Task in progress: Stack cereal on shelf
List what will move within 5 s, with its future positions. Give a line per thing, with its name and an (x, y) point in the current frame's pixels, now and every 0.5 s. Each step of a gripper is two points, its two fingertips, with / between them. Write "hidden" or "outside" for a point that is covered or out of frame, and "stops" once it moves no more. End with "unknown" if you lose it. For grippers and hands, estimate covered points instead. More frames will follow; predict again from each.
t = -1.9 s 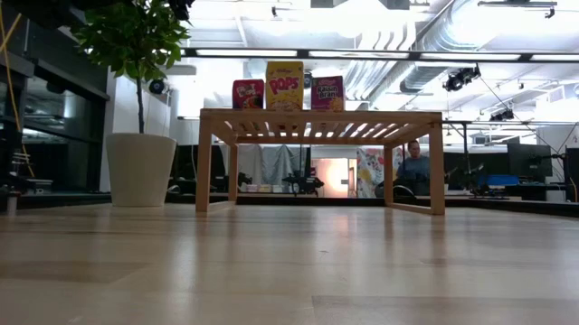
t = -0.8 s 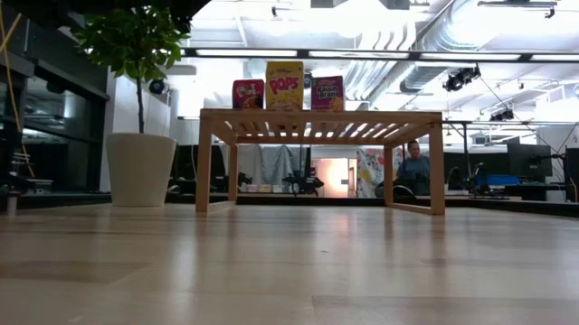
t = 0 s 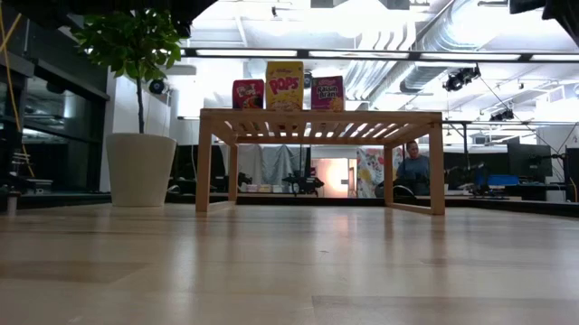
red Froot Loops cereal box: hidden hidden hidden hidden (357, 9) (385, 68) (387, 89) (376, 87) (376, 87) (385, 72) (378, 43)
robot's right gripper: outside outside outside outside (378, 5)/(370, 1) (393, 65)/(391, 63) (393, 89)/(391, 88) (389, 93)/(387, 92) (382, 84)/(380, 85) (387, 78)/(385, 79) (389, 9)/(384, 22)

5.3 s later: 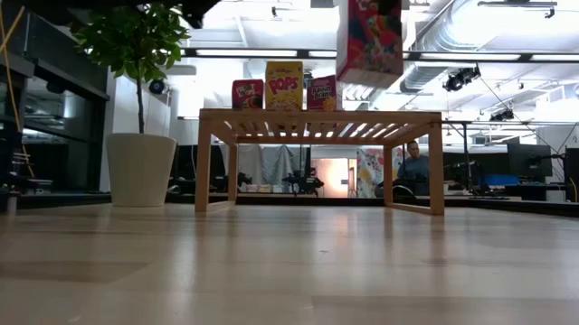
red Froot Loops cereal box: (369, 36) (332, 38) (318, 31) (303, 24) (292, 29) (270, 29) (235, 26) (227, 64) (241, 87) stops
robot's left gripper: outside (307, 9)/outside (306, 23)/outside (304, 20)/(309, 11) (293, 14)/(298, 4) (276, 27)/(282, 19) (220, 12)/(222, 4) (221, 59)/(225, 53) (236, 89)/(241, 84) (234, 91)/(242, 84) (221, 78)/(230, 71)
robot's right gripper: (381, 16)/(371, 31) (347, 17)/(339, 30) (332, 1)/(324, 15) (334, 7)/(325, 21) outside outside outside outside stops

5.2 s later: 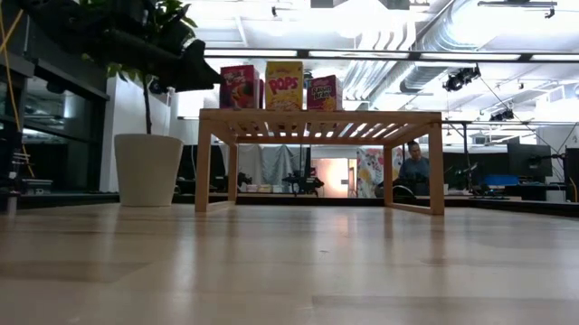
robot's left gripper: (212, 81)/(223, 76) (214, 80)/(224, 73) (206, 62)/(213, 49) (218, 3)/outside outside outside outside outside outside outside outside
robot's right gripper: outside outside outside/(369, 2) outside/(370, 2) outside/(370, 2) outside/(370, 2) outside/(371, 7) stops

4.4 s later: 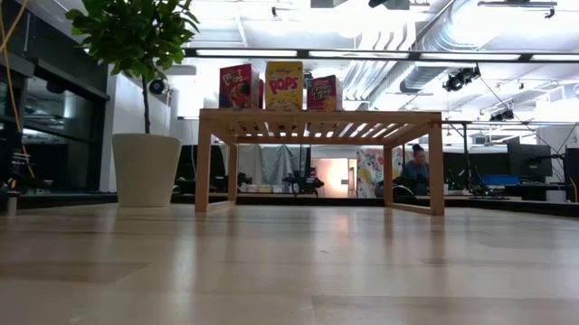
purple Raisin Bran cereal box: hidden hidden (94, 61) (203, 103) (251, 86) (261, 80) (265, 77) (268, 74) (277, 71) (304, 78) (351, 22)
robot's left gripper: outside outside (164, 12)/outside (255, 75)/(253, 64) (278, 72)/(279, 62) (291, 58)/(293, 47) (292, 57)/(294, 47) (295, 51)/(297, 41) (299, 46)/(303, 24) outside outside
robot's right gripper: outside/(371, 7) outside/(371, 7) (428, 107)/(417, 113) (374, 80)/(358, 91) (355, 20)/(342, 41) (332, 58)/(326, 83) (306, 71)/(303, 96) (289, 89)/(287, 108) (293, 99)/(291, 109) (336, 135)/(329, 140) (375, 1)/(364, 18)

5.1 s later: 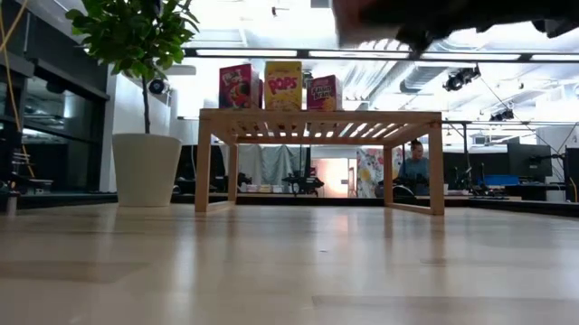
purple Raisin Bran cereal box: (364, 7) (348, 58) (339, 76) (338, 79) (338, 80) (337, 81) (332, 84) (330, 85) (328, 87) (328, 87) (334, 84)
robot's right gripper: (360, 13)/(359, 24) (344, 75)/(349, 79) (332, 94)/(339, 98) (340, 102)/(348, 106) (332, 96)/(338, 101) (333, 100)/(338, 106) (322, 100)/(330, 107) (321, 107)/(329, 110) (318, 109)/(325, 112) (321, 111)/(327, 112) (325, 102)/(328, 106)

